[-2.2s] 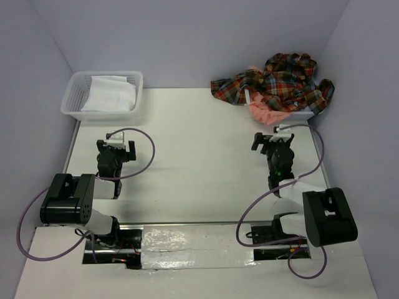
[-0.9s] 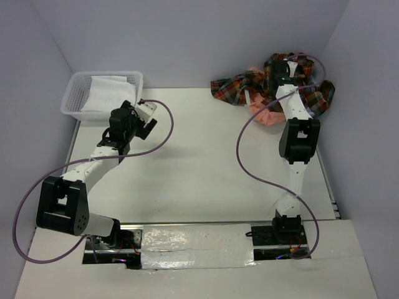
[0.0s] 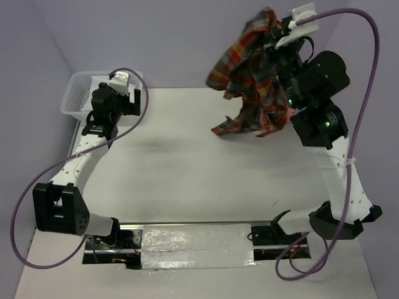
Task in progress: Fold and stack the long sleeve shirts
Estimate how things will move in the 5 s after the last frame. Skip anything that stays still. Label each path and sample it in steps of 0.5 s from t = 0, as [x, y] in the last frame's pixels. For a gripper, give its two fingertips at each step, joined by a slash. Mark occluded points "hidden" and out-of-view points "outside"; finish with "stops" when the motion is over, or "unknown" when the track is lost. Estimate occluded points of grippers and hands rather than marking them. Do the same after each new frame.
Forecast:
plaid long sleeve shirt: [254, 78] [187, 117] [177, 156] [176, 159] [178, 157] [191, 116] [201, 85] [201, 112] [203, 158] stops
robot's left gripper: [118, 95]/[140, 100] [85, 84]/[110, 86] [126, 116]/[137, 125] [153, 151]/[157, 168] [157, 165]/[157, 165] [135, 61]/[135, 61] [102, 27]/[102, 27] [104, 52]/[104, 52] [134, 140]/[134, 140] [135, 150]/[135, 150] [135, 150]/[135, 150]
robot's right gripper: [263, 26]/[263, 26] [199, 37]/[215, 32] [226, 129]/[226, 129] [213, 167]/[227, 166] [213, 171]/[214, 171] [236, 74]/[236, 74] [288, 39]/[288, 39] [270, 45]/[271, 44] [217, 108]/[235, 104] [231, 163]/[245, 162] [229, 174]/[237, 174]

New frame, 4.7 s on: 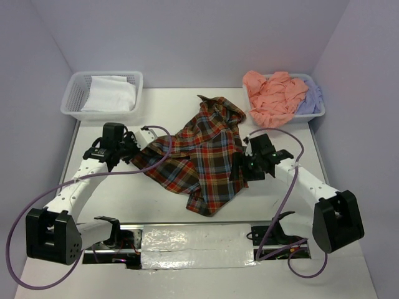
plaid long sleeve shirt: [203, 158] [203, 158] [203, 158] [202, 157] [202, 157] [202, 157] [197, 153] [195, 85] [203, 81] [196, 128] [192, 151]
robot's left gripper: [136, 150]/[136, 150] [135, 150]/[135, 150] [135, 149]/[135, 149] [134, 149]/[134, 149] [134, 149]/[134, 149] [133, 149]/[133, 149] [129, 145]/[129, 145] [114, 5]/[114, 5] [127, 40]/[127, 40] [132, 164]/[132, 164] [125, 188]/[125, 188]
robot's right gripper: [230, 179]/[246, 179] [230, 172]/[235, 172] [233, 173]/[239, 173] [225, 172]/[228, 171] [225, 170]/[231, 169] [217, 168]/[222, 166] [220, 161]/[220, 161] outside [273, 23]/[273, 23] [255, 140]/[255, 140] [247, 171]/[247, 171]

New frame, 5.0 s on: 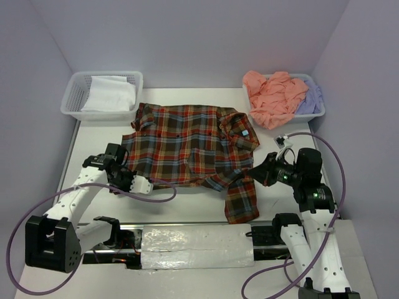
plaid long sleeve shirt: [192, 151] [190, 154] [188, 157] [188, 158] [187, 157] [184, 162] [183, 164] [182, 166] [181, 168] [181, 171] [180, 173]
robot's left gripper: [126, 187]/[126, 187] [130, 186]/[130, 186] [131, 165]/[128, 186] [110, 149]/[127, 154] [116, 162]/[127, 165] [117, 176]/[117, 176] [110, 179]/[118, 185] [100, 145]/[114, 149] [120, 138]/[134, 140] [127, 148]/[127, 148] [133, 132]/[141, 137]
robot's right gripper: [247, 171]/[247, 171] [249, 159]/[249, 159] [253, 164]/[271, 168] [250, 167]/[262, 174] [247, 166]/[248, 167] [260, 173]/[260, 173] [246, 163]/[258, 169] [245, 162]/[245, 162] [248, 173]/[248, 173] [250, 179]/[250, 179] [243, 183]/[255, 187]

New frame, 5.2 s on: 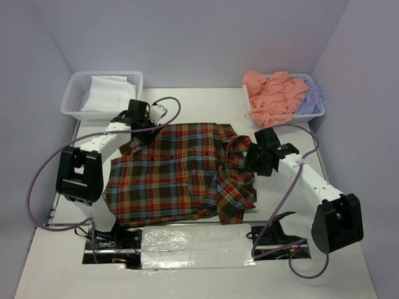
plaid long sleeve shirt: [180, 174] [180, 174] [179, 174] [178, 175] [178, 175] [178, 175] [178, 175] [178, 173] [178, 171] [178, 177] [179, 182]
robot's left gripper: [139, 130]/[151, 140] [140, 138]/[141, 138] [129, 133]/[129, 133] [117, 145]/[121, 147] [114, 158]/[124, 165] [110, 123]/[123, 128] [115, 132]/[129, 134] [127, 138]/[127, 138] [122, 116]/[122, 116] [121, 176]/[123, 182] [111, 155]/[118, 170]
robot's right gripper: [244, 169]/[257, 174] [244, 147]/[257, 153] [249, 153]/[249, 153] [252, 158]/[252, 158] [250, 156]/[263, 159] [236, 116]/[237, 116] [223, 133]/[236, 133] [228, 130]/[228, 130] [236, 119]/[236, 119] [231, 176]/[231, 176] [230, 175]/[238, 174]

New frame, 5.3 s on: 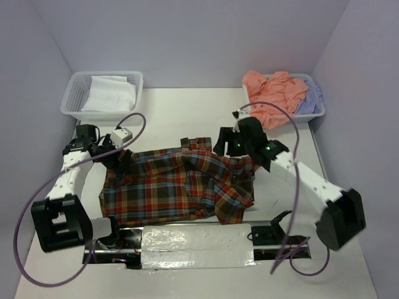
plaid long sleeve shirt: [180, 186] [180, 187] [180, 188] [180, 188] [180, 188] [181, 188] [181, 188] [181, 185] [182, 167] [180, 162] [181, 162]
robot's left gripper: [118, 157]/[130, 168] [126, 169]/[126, 169] [123, 188]/[123, 188] [120, 187]/[120, 187] [119, 183]/[119, 183] [118, 181]/[118, 181] [118, 181]/[118, 181] [119, 179]/[119, 179] [118, 140]/[118, 140] [114, 117]/[114, 117] [101, 105]/[120, 113]
robot's right gripper: [214, 149]/[228, 149] [198, 151]/[209, 152] [207, 171]/[207, 171] [204, 190]/[210, 181] [200, 149]/[207, 147] [204, 164]/[212, 163] [208, 158]/[208, 158] [206, 135]/[206, 135] [202, 81]/[202, 81] [204, 77]/[204, 77] [198, 79]/[217, 75]

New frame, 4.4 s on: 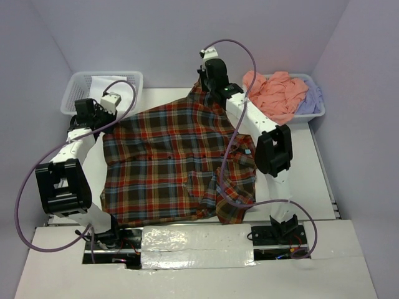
robot's left gripper: [116, 123]/[116, 123] [105, 112]/[123, 120] [95, 107]/[103, 110] [99, 173]/[113, 182] [98, 159]/[111, 167] [97, 142]/[108, 160] [116, 187]/[108, 208] [121, 198]/[114, 210] [118, 196]/[118, 196] [120, 192]/[120, 192] [120, 191]/[120, 191]
robot's right gripper: [204, 80]/[204, 80] [195, 75]/[214, 71] [236, 114]/[236, 114] [243, 173]/[258, 178] [249, 176]/[249, 176] [250, 156]/[266, 164] [233, 186]/[251, 190] [231, 191]/[247, 195] [238, 194]/[238, 194] [229, 194]/[245, 198] [225, 198]/[237, 199]

